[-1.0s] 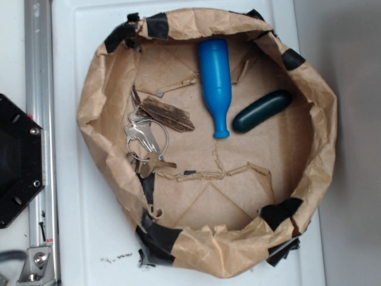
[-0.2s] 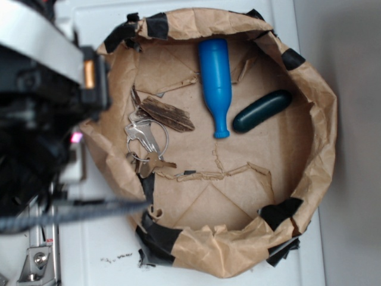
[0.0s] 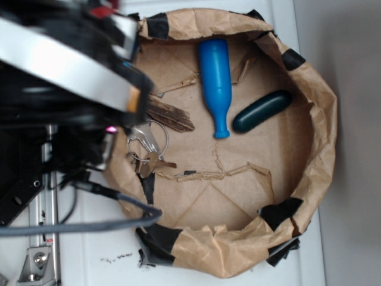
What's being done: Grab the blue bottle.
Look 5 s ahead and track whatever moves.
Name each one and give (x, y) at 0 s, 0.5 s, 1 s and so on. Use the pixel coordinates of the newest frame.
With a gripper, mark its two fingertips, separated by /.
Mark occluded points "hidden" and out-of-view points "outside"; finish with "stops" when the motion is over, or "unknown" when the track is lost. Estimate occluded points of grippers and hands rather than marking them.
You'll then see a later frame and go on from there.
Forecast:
blue plastic bottle: (217, 86) (217, 86) (217, 86) (231, 83) (236, 84) (198, 94) hidden (195, 104) stops
dark green toy cucumber: (262, 111) (262, 111) (262, 111) (266, 100) (275, 89) (272, 86) hidden (272, 86) stops
black robot gripper: (104, 158)/(125, 69) (151, 145)/(191, 76) (165, 128)/(208, 69) (195, 98)/(242, 56) (213, 94)/(256, 51) (178, 122)/(223, 71) (179, 167)/(223, 98) (156, 138)/(198, 76) (152, 132)/(193, 71) (182, 133)/(213, 80) (205, 130)/(228, 84)

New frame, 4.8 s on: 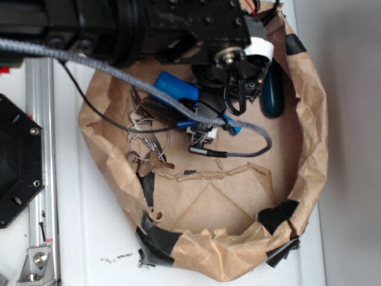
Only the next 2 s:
blue plastic bottle: (195, 104) (196, 105) (192, 102) (173, 96) (183, 101)
black robot gripper: (204, 130)/(227, 82) (208, 131)/(228, 87) (215, 124)/(225, 97) (212, 114)/(216, 94) (236, 114)/(238, 93)

